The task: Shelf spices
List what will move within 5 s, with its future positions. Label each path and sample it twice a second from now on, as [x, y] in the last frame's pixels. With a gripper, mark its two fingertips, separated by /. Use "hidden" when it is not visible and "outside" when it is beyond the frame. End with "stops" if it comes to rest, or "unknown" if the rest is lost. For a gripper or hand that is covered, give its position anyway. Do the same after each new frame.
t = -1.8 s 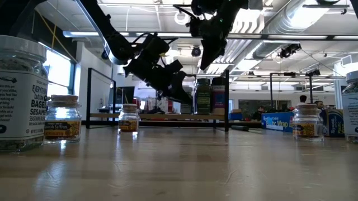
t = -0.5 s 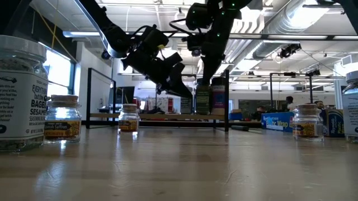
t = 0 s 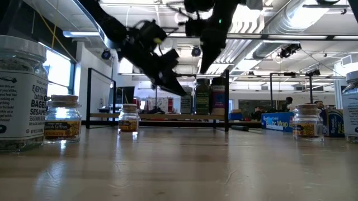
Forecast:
white-lidded bagel seasoning jar: hidden hidden hidden hidden hidden hidden hidden hidden [230, 84] [163, 107] [161, 108]
robot's left gripper: [185, 95]/[185, 95] [132, 54]/[132, 54] [102, 19]/[102, 19] [97, 23]/[97, 23] [102, 42]/[102, 42] [102, 46]/[102, 46] [98, 44]/[98, 44] [98, 44]/[98, 44] [96, 45]/[96, 45] [89, 48]/[89, 48] [89, 48]/[89, 48]
robot's right gripper: [201, 73]/[201, 73] [150, 34]/[150, 34] [112, 1]/[116, 11] outside outside outside outside outside [229, 64]/[237, 74] [162, 95]/[167, 99] [164, 86]/[169, 88]

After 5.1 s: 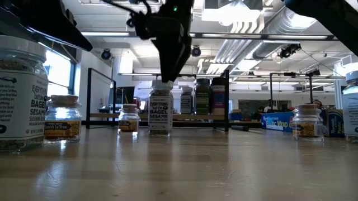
white-lidded bagel seasoning jar: [161, 108] [161, 108] [161, 108] [161, 108] [161, 108] [161, 108] [161, 108] [165, 95] [174, 81] [178, 93] [180, 98]
robot's left gripper: [91, 47]/[91, 47] [101, 41]/[99, 37] [145, 32]/[144, 22] [167, 74]/[166, 71] [169, 82]/[171, 81] [169, 87]/[169, 87] [167, 90]/[166, 90] [167, 86]/[168, 86] [174, 65]/[178, 64] [179, 86]/[184, 85] [182, 83]/[188, 83]
robot's right gripper: [166, 81]/[171, 82] [187, 46]/[190, 46] [268, 57]/[268, 54] [311, 12]/[322, 28] [296, 13]/[309, 28] [293, 13]/[308, 28] [291, 11]/[306, 28] [275, 1]/[291, 19] outside/[289, 18] [276, 1]/[292, 20] [274, 7]/[291, 25]

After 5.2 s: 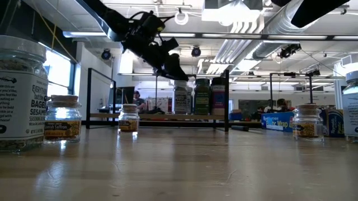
robot's left gripper: [182, 80]/[188, 80] [169, 49]/[171, 45] [166, 92]/[168, 92] [178, 97]/[179, 97] [175, 104]/[175, 104] [177, 97]/[177, 97] [185, 93]/[185, 93] [175, 93]/[175, 93] [171, 103]/[171, 103] [177, 98]/[177, 98] [180, 93]/[180, 93]
robot's right gripper: [276, 8]/[293, 26] [262, 10]/[282, 28] [249, 15]/[267, 28] [246, 33]/[266, 43] [248, 31]/[267, 42] [247, 30]/[266, 41] [247, 30]/[267, 41] [245, 26]/[264, 37] [239, 24]/[256, 30] [253, 63]/[258, 55] [264, 8]/[275, 16]

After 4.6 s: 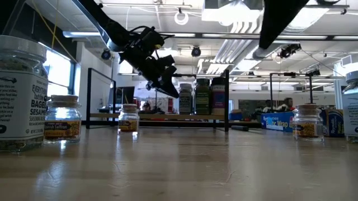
robot's left gripper: [178, 97]/[178, 97] [180, 92]/[180, 92] [173, 95]/[173, 95] [179, 99]/[179, 99] [179, 100]/[179, 100] [175, 99]/[175, 99] [180, 97]/[180, 97] [177, 98]/[177, 98] [180, 97]/[180, 97] [165, 66]/[165, 66] [144, 20]/[144, 20]
robot's right gripper: [262, 50]/[266, 45] [264, 7]/[275, 17] [270, 23]/[283, 32] [266, 31]/[278, 37] [266, 31]/[278, 37] [266, 31]/[277, 37] [266, 31]/[278, 38] [265, 30]/[277, 37] [265, 29]/[276, 37] [257, 12]/[265, 24] outside

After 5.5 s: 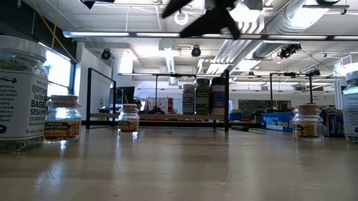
white-lidded bagel seasoning jar: [357, 107] [357, 107] [357, 107] [357, 107] [357, 107] [355, 107] [302, 105] [236, 103] [181, 102] [175, 107] [172, 108]
robot's left gripper: [116, 0]/[116, 0] [86, 20]/[86, 20] [104, 16]/[104, 16] [105, 16]/[105, 16] [108, 13]/[108, 13] [107, 9]/[107, 9] [108, 9]/[108, 9] [108, 8]/[108, 8] [99, 13]/[99, 13] [101, 15]/[101, 15] [104, 16]/[104, 16]
robot's right gripper: [162, 16]/[177, 34] outside/[227, 1] outside/[336, 5] outside outside/[356, 81] outside/[346, 95] outside/[355, 74] [235, 38]/[231, 44] [183, 94]/[183, 96] [173, 95]/[175, 98] [180, 38]/[183, 45]

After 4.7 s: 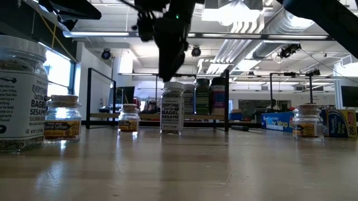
white-lidded bagel seasoning jar: [172, 108] [172, 108] [172, 108] [172, 108] [174, 99] [176, 90] [179, 82] [182, 84] [185, 98] stops
robot's left gripper: [101, 15]/[101, 15] [110, 21]/[110, 19] [155, 49]/[156, 42] [175, 80]/[177, 73] [177, 94]/[179, 90] [179, 91]/[181, 87] [181, 58]/[185, 53] [183, 74]/[189, 72] [186, 87]/[192, 85] [186, 86]/[193, 83] [180, 71]/[186, 68]
robot's right gripper: [162, 77]/[165, 83] outside/[210, 12] outside outside outside/[288, 5] outside/[287, 6] outside/[287, 6] outside/[285, 5] outside/[286, 7] outside/[286, 7] outside

